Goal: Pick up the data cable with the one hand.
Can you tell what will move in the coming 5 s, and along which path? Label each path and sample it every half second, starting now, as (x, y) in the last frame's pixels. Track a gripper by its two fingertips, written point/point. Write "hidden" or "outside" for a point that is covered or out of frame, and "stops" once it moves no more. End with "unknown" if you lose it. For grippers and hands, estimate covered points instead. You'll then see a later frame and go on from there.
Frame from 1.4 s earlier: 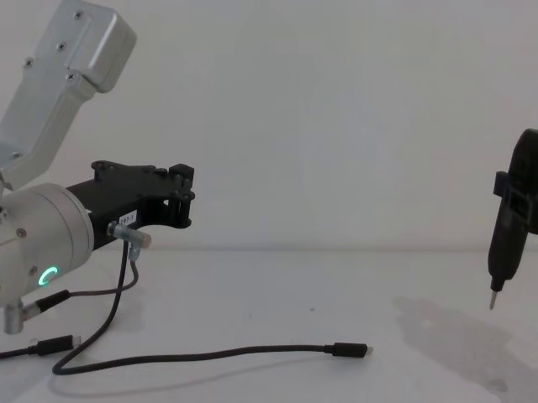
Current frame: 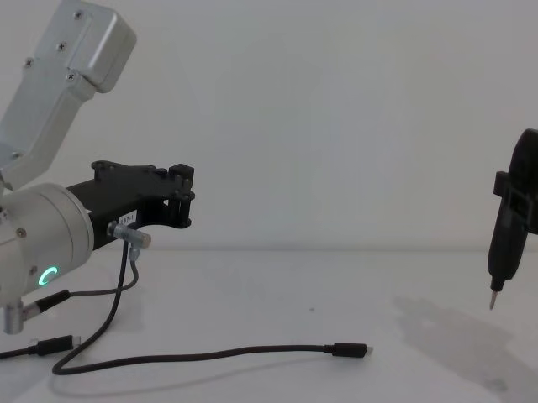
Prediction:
left gripper: (183, 166)/(191, 170) (183, 166)/(192, 170) (176, 161)/(204, 172) (162, 157)/(220, 177) (161, 154)/(232, 183) (188, 153)/(250, 197) (218, 164)/(264, 230) (237, 193)/(260, 276) (233, 231)/(245, 319) (228, 260)/(243, 346) (229, 283)/(247, 367)

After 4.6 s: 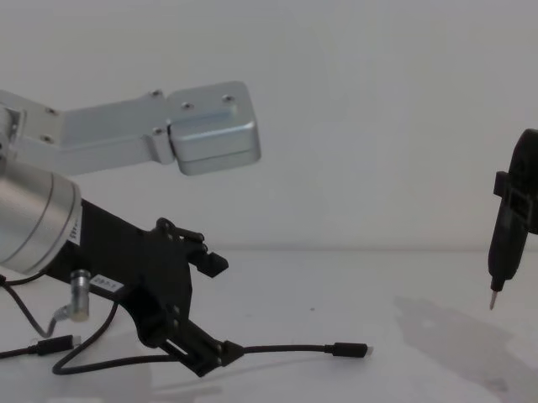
black data cable: (156, 338) (156, 338) (156, 338) (148, 329) (144, 321) (144, 316) (149, 305) (159, 280) (168, 263) (179, 257) (185, 255)
black test pen: (514, 212) (514, 212) (514, 212) (514, 212) (514, 212) (514, 210) (513, 186) (509, 135) (502, 104) (490, 92) (479, 99)
left gripper: (227, 265)/(243, 351) (230, 287)/(248, 371) (233, 291)/(253, 366) (236, 305)/(248, 346) (238, 315)/(243, 331) (238, 315)/(242, 326) (244, 296)/(247, 307) (252, 254)/(256, 265) (262, 229)/(265, 240) (277, 220)/(280, 233) (286, 217)/(289, 230)
right gripper: (498, 185)/(508, 180) (498, 185)/(508, 180) (498, 185)/(508, 180) (498, 185)/(508, 180) (498, 185)/(508, 180) (498, 183)/(508, 178) (496, 157)/(506, 154) (493, 101)/(503, 104) (491, 62)/(501, 69) (479, 48)/(489, 56) (467, 56)/(478, 65)

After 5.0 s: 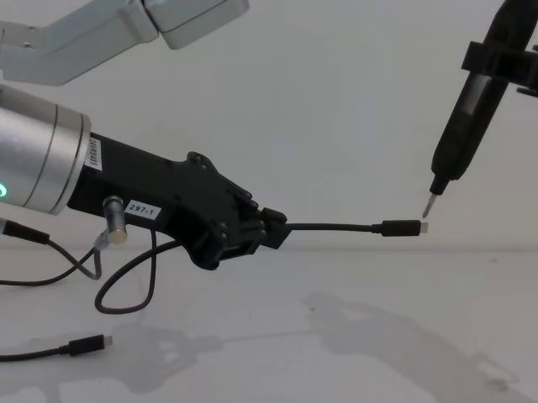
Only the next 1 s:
black test pen: (479, 99) (477, 111) (478, 113)
right gripper: (467, 56)/(478, 65) (461, 71)/(473, 78) (463, 74)/(475, 81)

